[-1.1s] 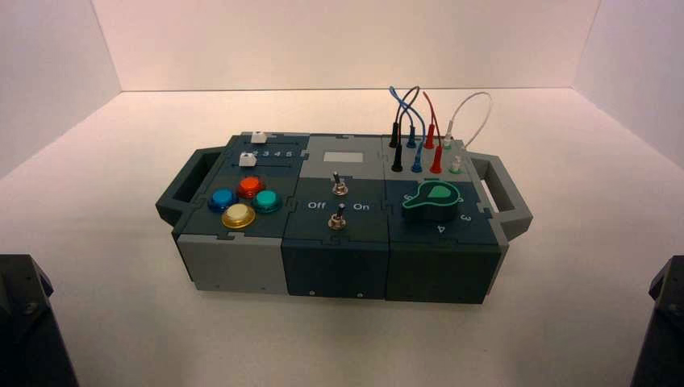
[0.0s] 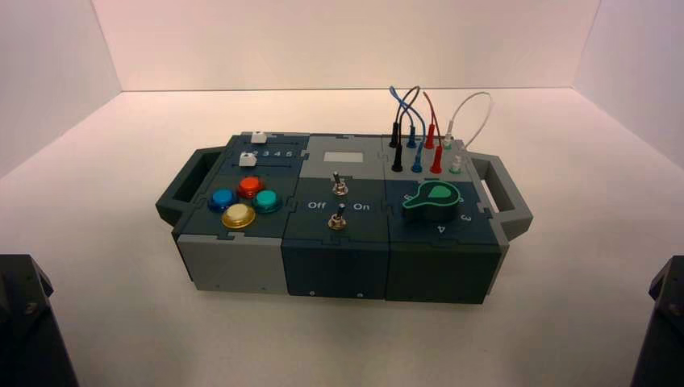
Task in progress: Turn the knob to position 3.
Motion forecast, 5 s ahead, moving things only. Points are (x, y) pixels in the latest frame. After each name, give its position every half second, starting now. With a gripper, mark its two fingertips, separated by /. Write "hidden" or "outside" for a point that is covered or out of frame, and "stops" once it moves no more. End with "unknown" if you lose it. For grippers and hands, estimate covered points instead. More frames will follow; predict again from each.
left gripper: outside (220, 9)/(224, 7) (237, 60)/(242, 57) (257, 102)/(263, 99) (265, 112)/(272, 109) (273, 122)/(280, 119) stops
right gripper: outside outside (419, 103)/(423, 107) (390, 152)/(394, 157) (390, 155)/(395, 160) (391, 161)/(397, 165) (394, 178)/(400, 183) (391, 193)/(396, 198) (393, 202)/(398, 207) (402, 210)/(408, 215) (415, 219)/(421, 225)

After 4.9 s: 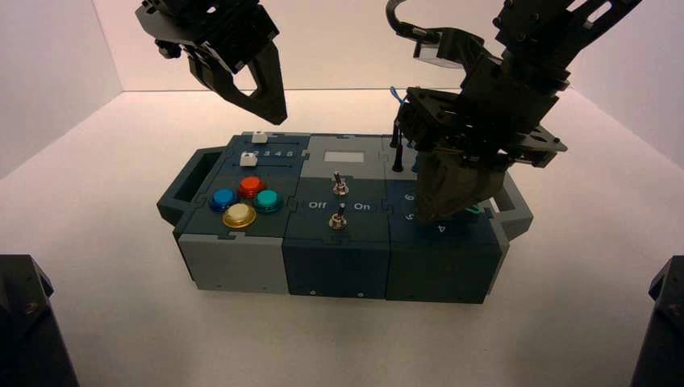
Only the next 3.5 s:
right gripper: (415, 219)/(420, 224) (418, 220)/(423, 226) (424, 226)/(430, 231) (426, 226)/(432, 231) (431, 229)/(436, 234) (449, 218)/(454, 223) (449, 210)/(454, 215) (446, 171)/(451, 177)

